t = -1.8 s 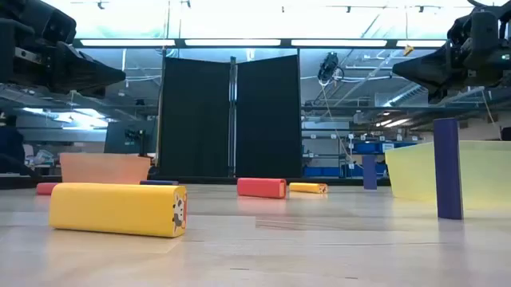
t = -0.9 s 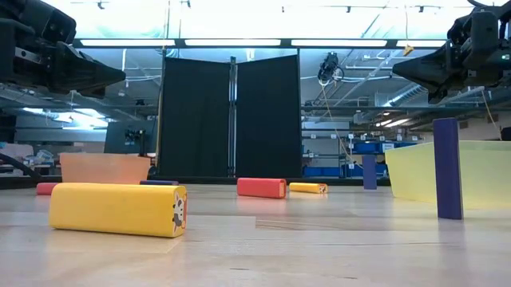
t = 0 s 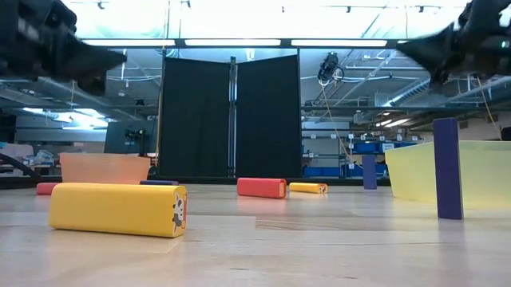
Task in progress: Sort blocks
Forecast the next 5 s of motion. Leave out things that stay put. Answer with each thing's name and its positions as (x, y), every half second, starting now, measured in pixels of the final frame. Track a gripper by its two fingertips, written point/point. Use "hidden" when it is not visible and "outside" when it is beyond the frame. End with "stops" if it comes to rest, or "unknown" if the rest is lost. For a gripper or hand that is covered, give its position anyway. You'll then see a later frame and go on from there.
purple block: (370, 172) (370, 172) (370, 172) (370, 172) (370, 172) (370, 172) (370, 172) (355, 162) (284, 108) (202, 55) (118, 12)
robot's left gripper: (125, 53)/(124, 53) (128, 38)/(128, 37) (140, 84)/(140, 82) (137, 95)/(143, 81) (139, 94)/(144, 78) (140, 94)/(144, 77) (139, 95)/(144, 78) (139, 95)/(144, 78) (141, 83)/(144, 64) (142, 61)/(142, 40) (142, 60)/(142, 38)
robot's right gripper: (396, 42)/(395, 44) (406, 28)/(406, 29) (372, 98)/(373, 99) (364, 133)/(372, 133) (355, 145)/(375, 145) (356, 160)/(375, 159) (361, 173)/(374, 171) (357, 170)/(361, 170) (278, 90)/(281, 94) (196, 49)/(199, 56) outside

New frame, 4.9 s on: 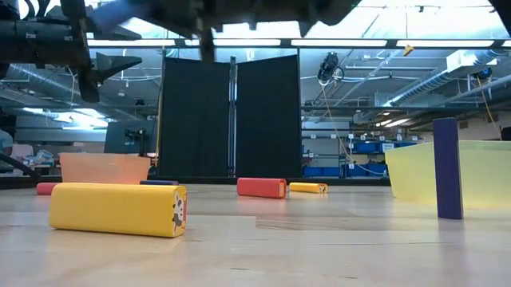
robot's left gripper: (142, 59)/(142, 38) (143, 57)/(141, 33) (143, 56)/(141, 32) (144, 52)/(140, 28) (145, 64)/(143, 41) (166, 69)/(169, 52) (232, 102)/(238, 93) (272, 145)/(275, 142) (272, 173)/(269, 177) (259, 191)/(256, 196) (257, 193)/(256, 194)
robot's right gripper: outside/(117, 4) outside outside outside outside/(199, 28) (320, 31)/(328, 51) (351, 7)/(354, 30) (356, 6)/(357, 31) (357, 7)/(358, 32) (357, 9)/(357, 33) (359, 4)/(359, 30)

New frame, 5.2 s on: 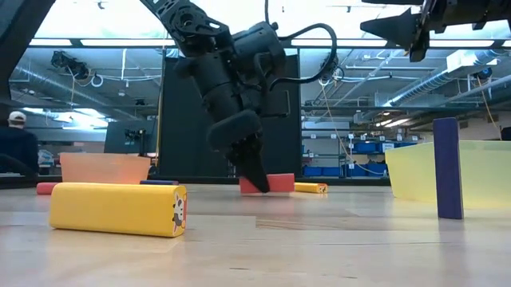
thick red block: (267, 183) (234, 159) (143, 130) (120, 145) hidden hidden hidden hidden hidden hidden hidden
yellow block: (308, 187) (308, 187) (308, 187) (308, 187) (308, 187) (308, 187) (309, 187) (315, 180) (324, 89) hidden hidden
robot's left gripper: (267, 188)/(267, 189) (256, 140)/(258, 140) (135, 130)/(139, 130) (113, 141)/(120, 142) (127, 140)/(141, 139) (159, 105)/(166, 97) (171, 56)/(173, 38) (180, 73)/(182, 57) (206, 100)/(207, 87) (222, 85)/(221, 73) (204, 112)/(206, 109)
robot's right gripper: outside/(360, 27) outside/(362, 24) (355, 9)/(357, 35) (327, 44)/(336, 66) (273, 71)/(289, 81) (290, 156)/(308, 159) (299, 197)/(316, 195) (308, 185)/(315, 183) (329, 85)/(333, 88) (449, 116)/(448, 115) (454, 148)/(458, 145)

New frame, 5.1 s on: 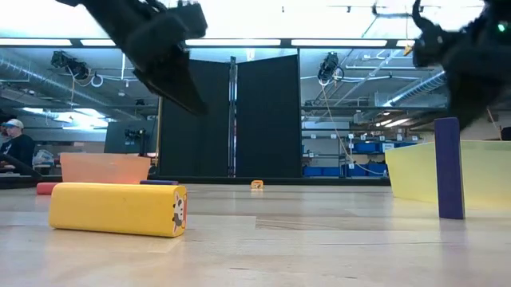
purple block: (159, 185) (159, 185) (159, 185) (158, 185) (151, 184) (163, 170) (167, 131) (114, 38) hidden hidden hidden
robot's left gripper: (202, 115)/(206, 113) (179, 146)/(179, 149) (170, 176)/(163, 181) (165, 191)/(159, 195) (163, 193)/(160, 195) (183, 178)/(181, 179) (195, 146)/(192, 143) (143, 30)/(133, 16) outside outside outside
robot's right gripper: (446, 140)/(450, 139) (398, 88)/(399, 104) (386, 76)/(386, 94) (388, 75)/(387, 93) (387, 74)/(386, 92) (386, 73)/(385, 91) (386, 73)/(385, 91) (386, 72)/(383, 89) (355, 64)/(355, 83) (266, 60)/(266, 91) (137, 117)/(179, 144)

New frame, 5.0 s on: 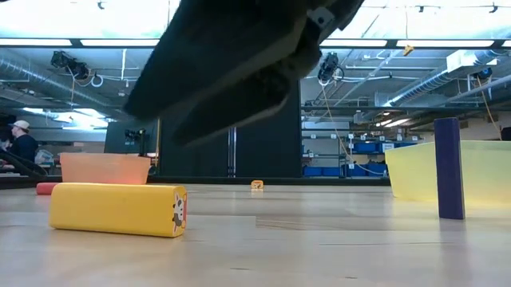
yellow block: (118, 210) (118, 210) (187, 179) (301, 129) (369, 98) hidden hidden hidden hidden hidden hidden
flat red block: (71, 189) (71, 189) (71, 189) (71, 189) (71, 189) (71, 189) (75, 185) (96, 166) (116, 146) (132, 129) (129, 121)
robot's left gripper: outside outside outside outside (129, 68)/(129, 63) (115, 133)/(114, 135) (84, 176)/(78, 179) (69, 198)/(62, 201) (72, 196)/(69, 198) (135, 115)/(138, 115) (116, 104)/(123, 104)
robot's right gripper: (137, 117)/(179, 144) (88, 253)/(161, 229) (135, 208)/(150, 204) (276, 69)/(279, 70) (426, 129)/(428, 129) (437, 128)/(443, 132) (395, 59)/(395, 83) (372, 44)/(374, 69) (363, 34)/(365, 61) (370, 24)/(369, 56) (383, 61)/(371, 93)

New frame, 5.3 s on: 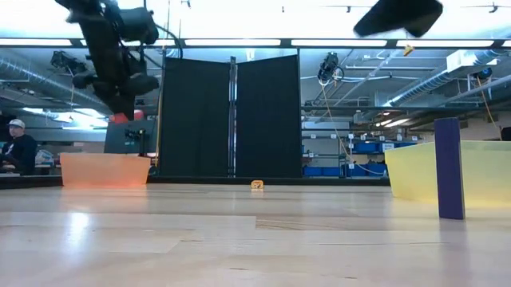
flat red block: (127, 116) (120, 143) hidden hidden hidden hidden hidden hidden hidden hidden hidden
purple block: (450, 169) (450, 169) (450, 169) (450, 169) (450, 169) (449, 169) (446, 168) (432, 159) (363, 120) (285, 83) hidden
robot's left gripper: (123, 119)/(130, 120) (116, 139)/(130, 143) (146, 113)/(165, 107) (164, 81)/(178, 67) (168, 76)/(181, 61) (168, 76)/(182, 61) (168, 76)/(182, 61) (168, 76)/(182, 61) (169, 65)/(180, 48) (158, 40)/(166, 17) (155, 36)/(161, 10)
robot's right gripper: outside/(361, 35) outside/(439, 45) (481, 64)/(429, 88) (453, 118)/(415, 131) (454, 141)/(419, 152) (449, 151)/(421, 158) (442, 153)/(426, 156) (438, 147)/(423, 152) (369, 99)/(361, 110) (186, 10)/(191, 30) outside

